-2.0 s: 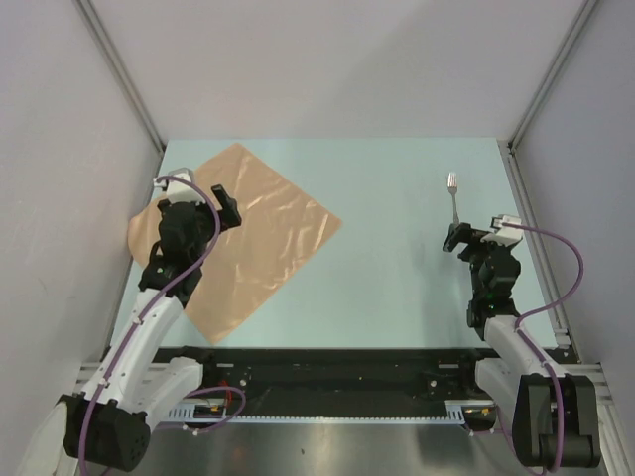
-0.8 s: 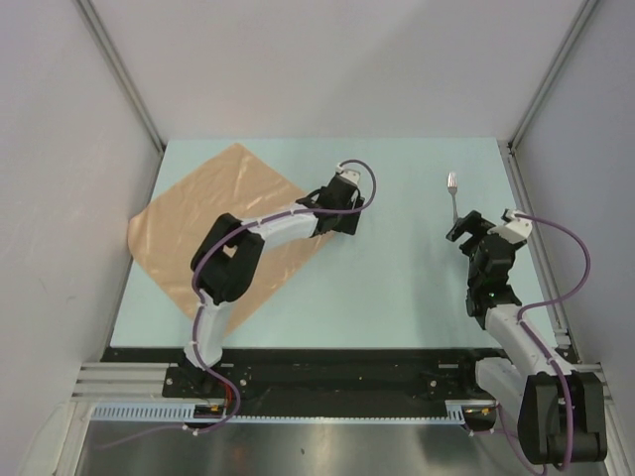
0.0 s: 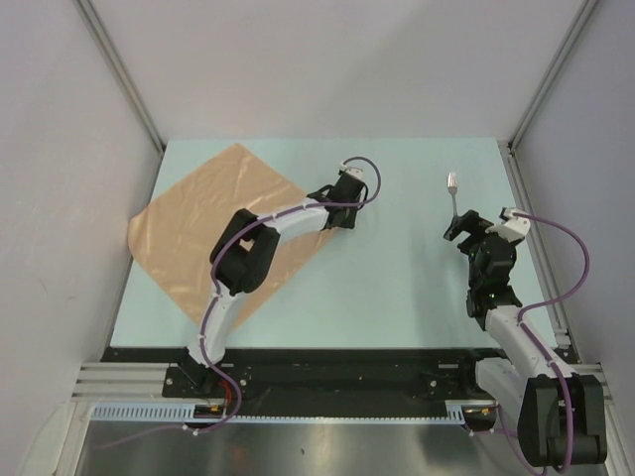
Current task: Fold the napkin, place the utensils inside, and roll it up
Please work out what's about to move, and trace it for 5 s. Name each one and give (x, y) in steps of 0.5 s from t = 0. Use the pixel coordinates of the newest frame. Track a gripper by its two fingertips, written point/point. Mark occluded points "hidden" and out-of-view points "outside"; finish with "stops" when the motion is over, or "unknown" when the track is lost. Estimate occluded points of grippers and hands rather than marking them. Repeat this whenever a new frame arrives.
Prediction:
orange cloth napkin: (232, 239) (232, 239) (269, 237) (298, 239) (281, 236) (266, 234) (260, 233) stops
robot's left gripper: (339, 219)/(348, 221) (341, 219)/(341, 219) (385, 225)/(385, 225) (397, 228)/(397, 228) (280, 206)/(280, 206) (233, 202)/(233, 202) (211, 200)/(211, 200) (205, 197)/(205, 197) (202, 198)/(202, 198) (200, 200)/(200, 200) (196, 201)/(196, 201)

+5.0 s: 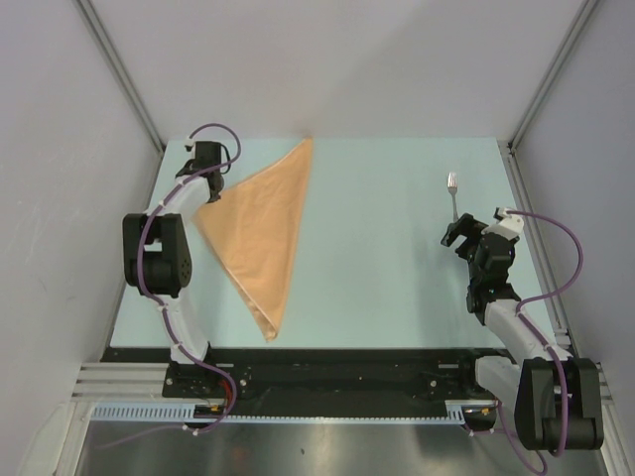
silver fork: (454, 201) (454, 201) (454, 201) (454, 201) (454, 201) (454, 201) (454, 201) (429, 204) (324, 218) (283, 234) (285, 228)
robot's left gripper: (197, 201)/(197, 201) (194, 199)/(194, 199) (180, 198)/(207, 195) (204, 191)/(233, 186) (294, 212)/(320, 213) (231, 191)/(263, 190) (230, 207)/(259, 205) (228, 206)/(257, 202) (224, 205)/(252, 201) stops
robot's right gripper: (452, 224)/(481, 237) (451, 224)/(481, 237) (451, 224)/(481, 237) (449, 222)/(480, 234) (454, 211)/(478, 220) (455, 207)/(474, 210) (450, 203)/(462, 204) (443, 203)/(443, 203) (312, 217)/(312, 217) (283, 231)/(283, 231) (288, 223)/(288, 223)

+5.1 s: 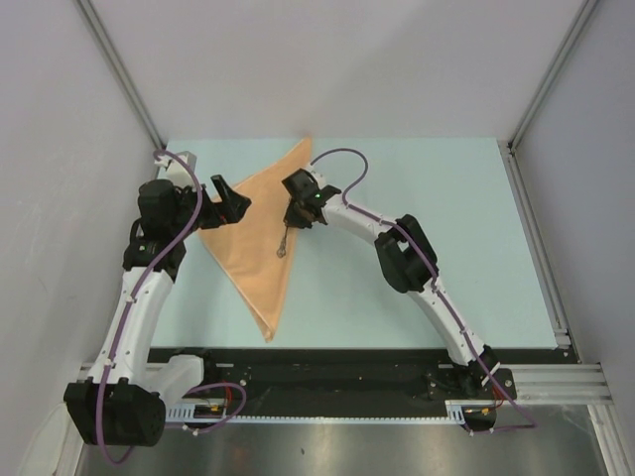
robot's left gripper: (219, 205)/(248, 200) (222, 205)/(250, 200) (224, 205)/(251, 200) (218, 205)/(245, 198) (219, 207)/(246, 201) (201, 212)/(230, 202) (194, 213)/(222, 201) stops
robot's right gripper: (290, 224)/(290, 224) (291, 222)/(291, 222) (280, 219)/(288, 222) (292, 211)/(306, 212) (303, 307)/(309, 298) (268, 314)/(274, 305) (252, 317)/(258, 309) (255, 324)/(260, 315) (257, 319)/(261, 310) (260, 318)/(263, 312) (253, 314)/(254, 313)

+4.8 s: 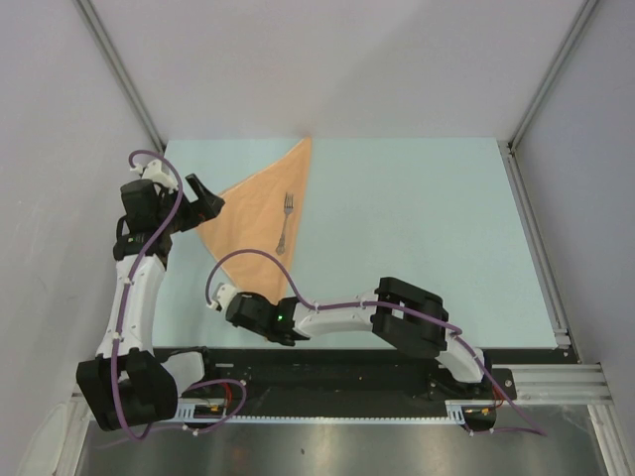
robot's right gripper: (259, 315)/(260, 314) (253, 314)/(254, 313) (253, 332)/(263, 309) (278, 347)/(284, 321) (271, 339)/(277, 316) (269, 342)/(273, 320) (264, 340)/(265, 328) (265, 334)/(265, 334) (264, 342)/(264, 342) (266, 316)/(266, 316) (272, 273)/(272, 273)

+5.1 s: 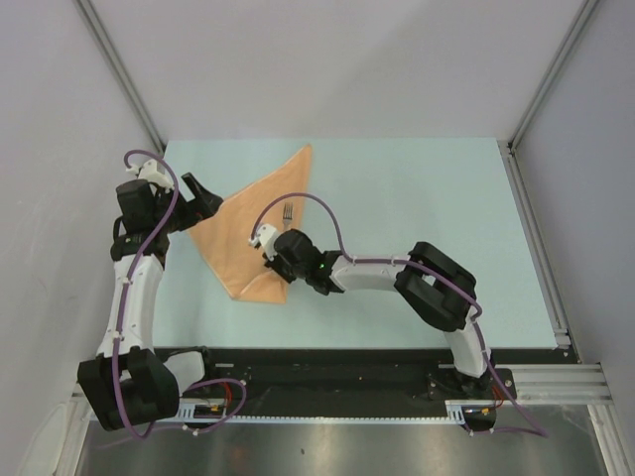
orange cloth napkin: (254, 233) (255, 228) (255, 224) (256, 221) stops
robot's right gripper: (277, 265)/(277, 265) (287, 233)/(287, 233) (292, 218)/(292, 218) (299, 211)/(299, 211) (298, 209)/(298, 209) (296, 202)/(296, 202) (299, 201)/(299, 201) (289, 208)/(308, 197) (318, 192)/(332, 189) (302, 204)/(314, 205) (301, 186)/(310, 190)

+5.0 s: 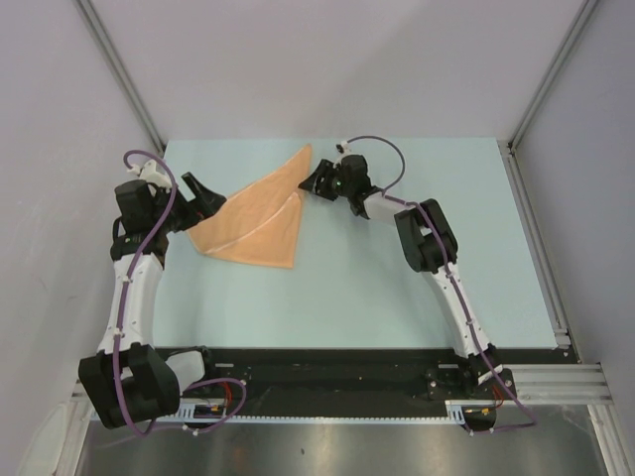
orange cloth napkin: (256, 218) (256, 218) (259, 220) (280, 218) (318, 219) (332, 222) (332, 222) (332, 222) (332, 222) (332, 222) (320, 224)
robot's right gripper: (301, 186)/(310, 190) (300, 186)/(305, 188) (304, 190)/(304, 190) (333, 202)/(333, 202) (374, 225)/(374, 225) (402, 230)/(413, 238) (419, 228)/(428, 236) (426, 216)/(433, 224) (428, 212)/(433, 218) (430, 217)/(430, 217) (371, 176)/(371, 176)

